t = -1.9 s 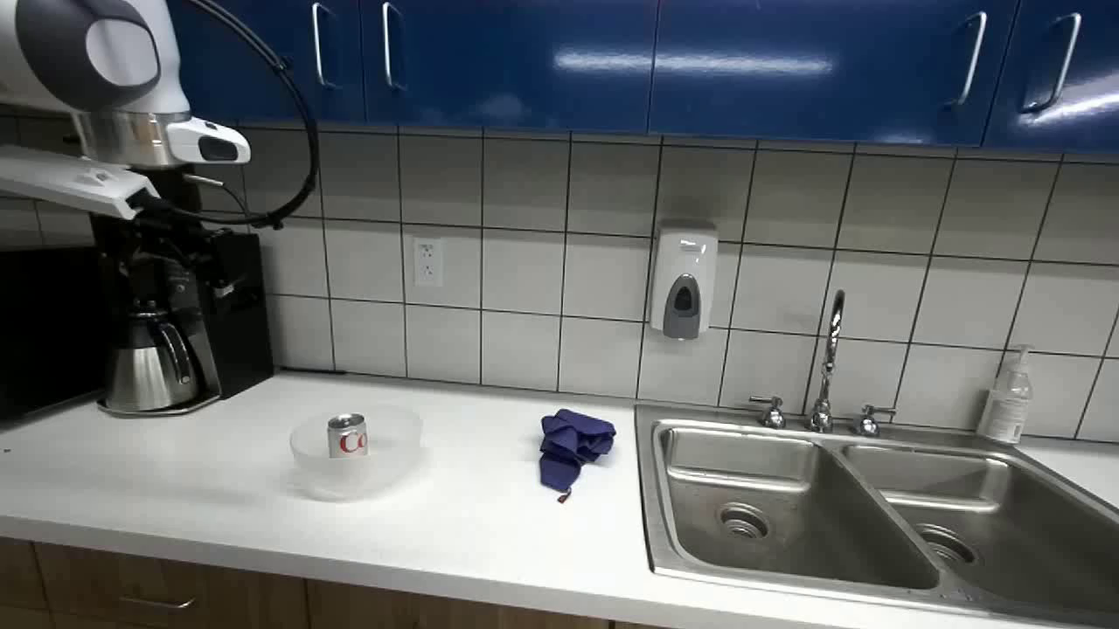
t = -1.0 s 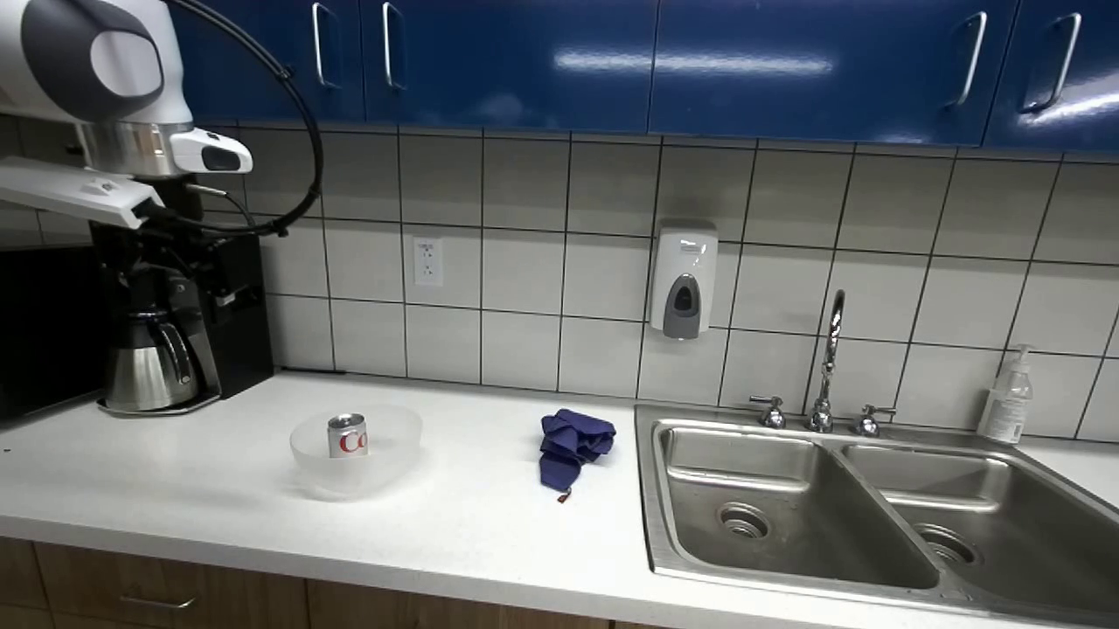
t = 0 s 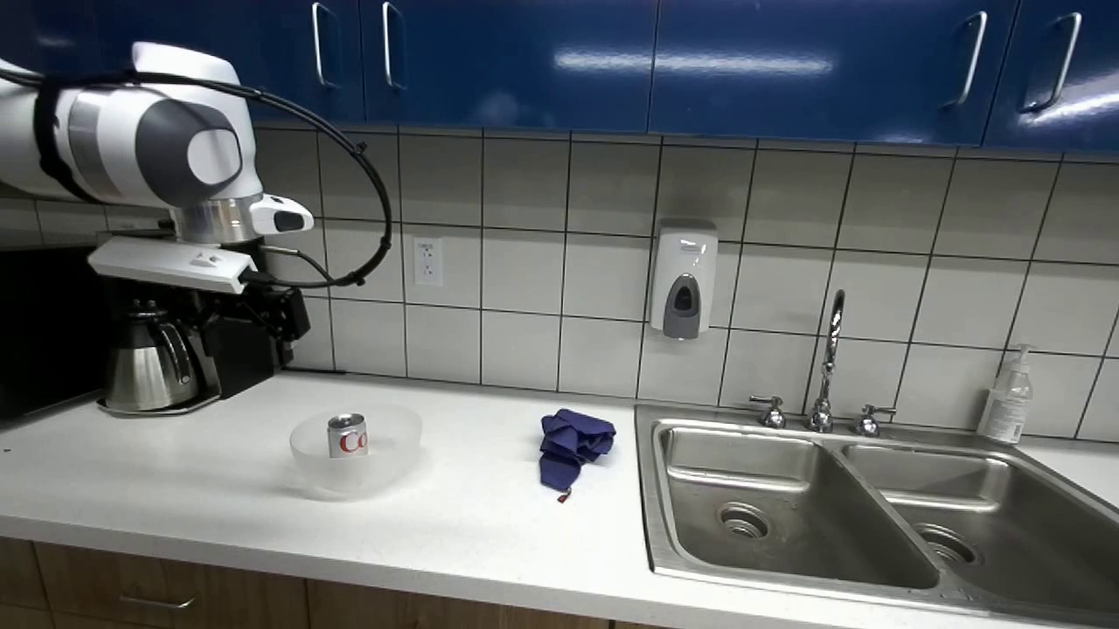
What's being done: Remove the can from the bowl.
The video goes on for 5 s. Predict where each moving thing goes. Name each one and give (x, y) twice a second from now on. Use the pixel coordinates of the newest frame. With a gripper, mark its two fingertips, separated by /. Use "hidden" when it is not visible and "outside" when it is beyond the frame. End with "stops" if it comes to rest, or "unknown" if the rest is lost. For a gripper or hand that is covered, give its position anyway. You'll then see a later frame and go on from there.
silver soda can: (350, 447) (350, 447) (350, 447) (350, 447) (350, 447) (350, 447) (350, 447) (349, 447) (348, 444) (350, 420) (348, 394)
gripper: (286, 360)/(217, 353) (314, 387)/(248, 384) (342, 398)/(281, 397) (360, 407)/(302, 406) (375, 414)/(319, 413) (377, 428)/(323, 427) (376, 439)/(323, 438) (373, 447)/(325, 446) (367, 449)/(332, 449) (369, 431)/(334, 430) (369, 393)/(333, 392)

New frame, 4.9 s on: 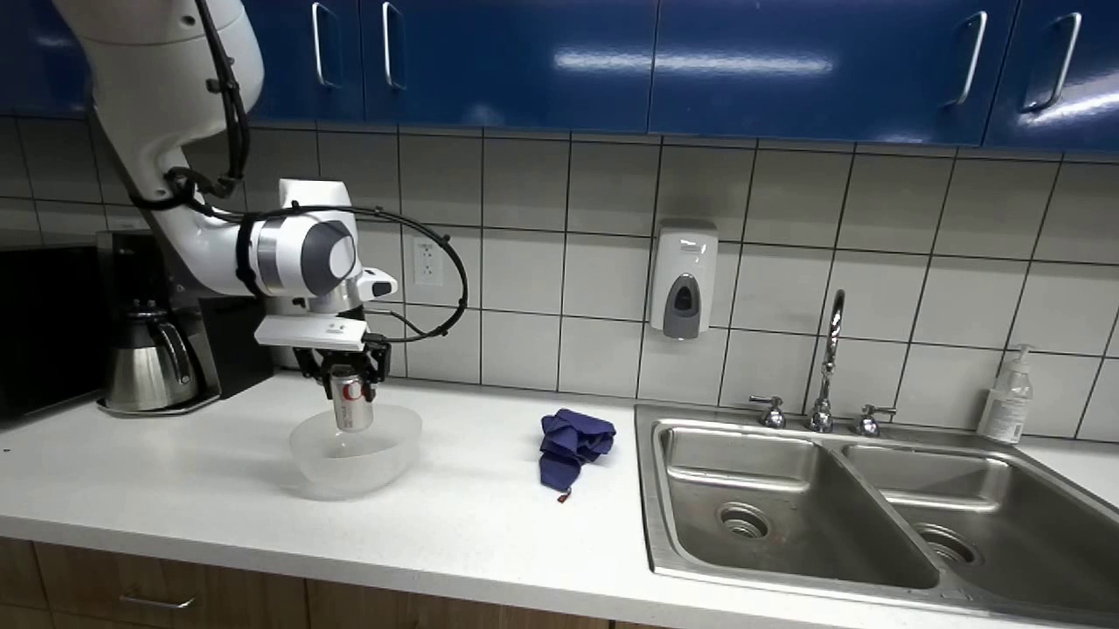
silver soda can: (351, 398) (321, 367) (264, 362) (223, 376) (213, 406) (208, 429) (201, 445) (192, 456) stops
gripper: (370, 398)/(334, 397) (343, 365)/(306, 364) (287, 359)/(246, 359) (247, 373)/(203, 373) (235, 406)/(190, 406) (234, 427)/(189, 428) (226, 442)/(180, 443) (217, 451)/(170, 453) (220, 452)/(165, 457) (233, 433)/(166, 438) (237, 398)/(171, 402)

